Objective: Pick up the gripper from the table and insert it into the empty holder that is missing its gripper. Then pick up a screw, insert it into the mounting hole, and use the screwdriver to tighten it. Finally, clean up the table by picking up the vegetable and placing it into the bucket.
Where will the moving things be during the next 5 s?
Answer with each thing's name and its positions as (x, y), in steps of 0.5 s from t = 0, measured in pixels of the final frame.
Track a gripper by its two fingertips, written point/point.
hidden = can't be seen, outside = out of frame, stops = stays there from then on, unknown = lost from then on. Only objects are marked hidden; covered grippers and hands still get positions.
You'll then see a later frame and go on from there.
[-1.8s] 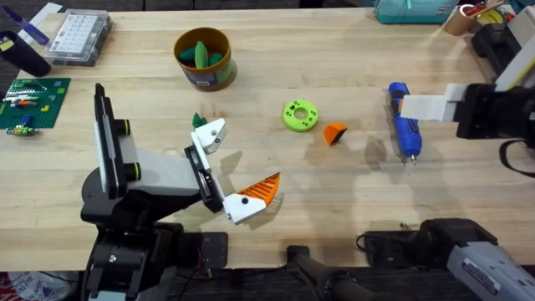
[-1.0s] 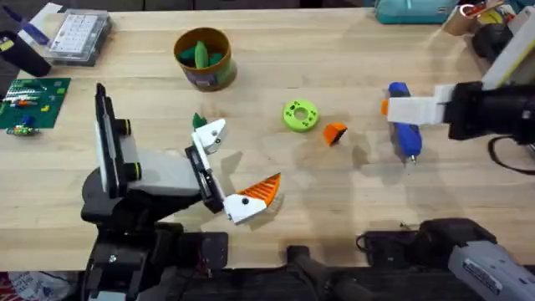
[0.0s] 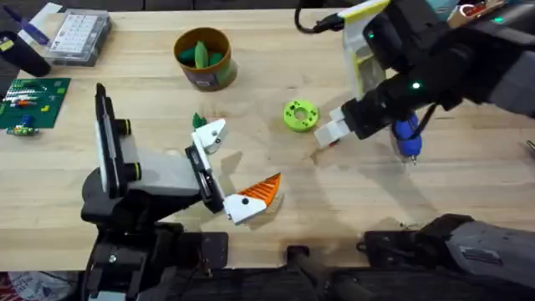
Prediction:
orange gripper finger: (335, 133) (333, 134) (329, 133) (319, 128) (301, 128) (276, 132) (258, 136) (248, 138) (244, 138) (242, 136) (240, 138)
robot's right gripper: (323, 138)/(354, 121) (320, 143)/(349, 126) (334, 134)/(334, 134) (334, 127)/(334, 127) (315, 119)/(315, 119) (292, 126)/(292, 126) (281, 136)/(281, 136) (269, 133)/(269, 133) (266, 133)/(266, 133) (264, 133)/(264, 133) (260, 135)/(260, 135)

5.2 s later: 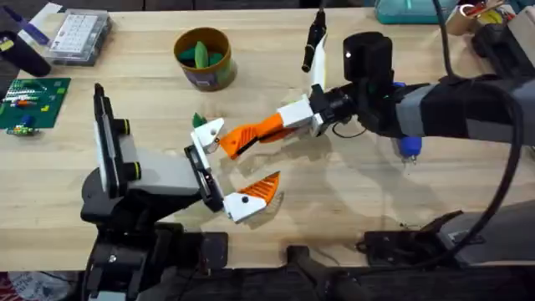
orange gripper finger: (238, 140) (234, 136) (233, 137) (229, 137) (228, 134) (231, 132) (234, 129) (230, 128) (223, 127) (215, 126) (216, 128)
robot's left gripper: (256, 133)/(279, 174) (255, 133)/(279, 174) (255, 133)/(279, 174) (255, 133)/(279, 173) (255, 133)/(279, 174) (255, 133)/(279, 174) (256, 134)/(279, 175) (256, 134)/(279, 175) (253, 132)/(278, 171) (247, 126)/(274, 162) (250, 128)/(276, 166)
robot's right gripper: (258, 135)/(258, 135) (255, 130)/(255, 130) (255, 129)/(255, 129) (251, 132)/(251, 132) (251, 125)/(251, 125) (252, 125)/(252, 125) (259, 126)/(259, 126) (250, 128)/(250, 128) (238, 135)/(238, 135) (229, 127)/(229, 127) (221, 131)/(225, 135)

